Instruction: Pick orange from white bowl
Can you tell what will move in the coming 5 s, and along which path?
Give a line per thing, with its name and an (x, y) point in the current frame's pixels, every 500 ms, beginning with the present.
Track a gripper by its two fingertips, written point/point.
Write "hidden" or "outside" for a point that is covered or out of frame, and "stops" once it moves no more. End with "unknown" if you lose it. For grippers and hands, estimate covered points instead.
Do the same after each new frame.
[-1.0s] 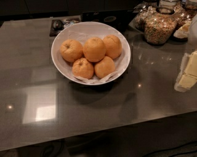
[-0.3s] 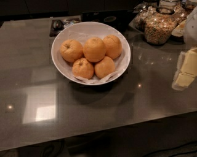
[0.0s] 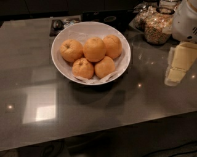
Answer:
robot gripper: (170, 84)/(163, 32) (164, 79)/(155, 29) (156, 74)/(148, 22) (143, 65)/(133, 12) (129, 55)/(113, 2) (124, 57)/(110, 4) (111, 57)/(101, 16) (104, 57)/(96, 27) (102, 59)/(94, 29) (101, 60)/(93, 33) (101, 61)/(93, 36)

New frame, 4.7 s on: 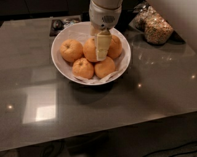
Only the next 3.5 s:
orange: (95, 50) (95, 50) (95, 50) (95, 50) (95, 50) (94, 43) (96, 43) (98, 45)
robot gripper: (101, 60)/(93, 34) (101, 62)/(93, 37) (101, 63)/(94, 40) (100, 63)/(94, 42) (100, 62)/(94, 42) (99, 57)/(93, 34) (101, 60)/(93, 31) (104, 64)/(95, 31)

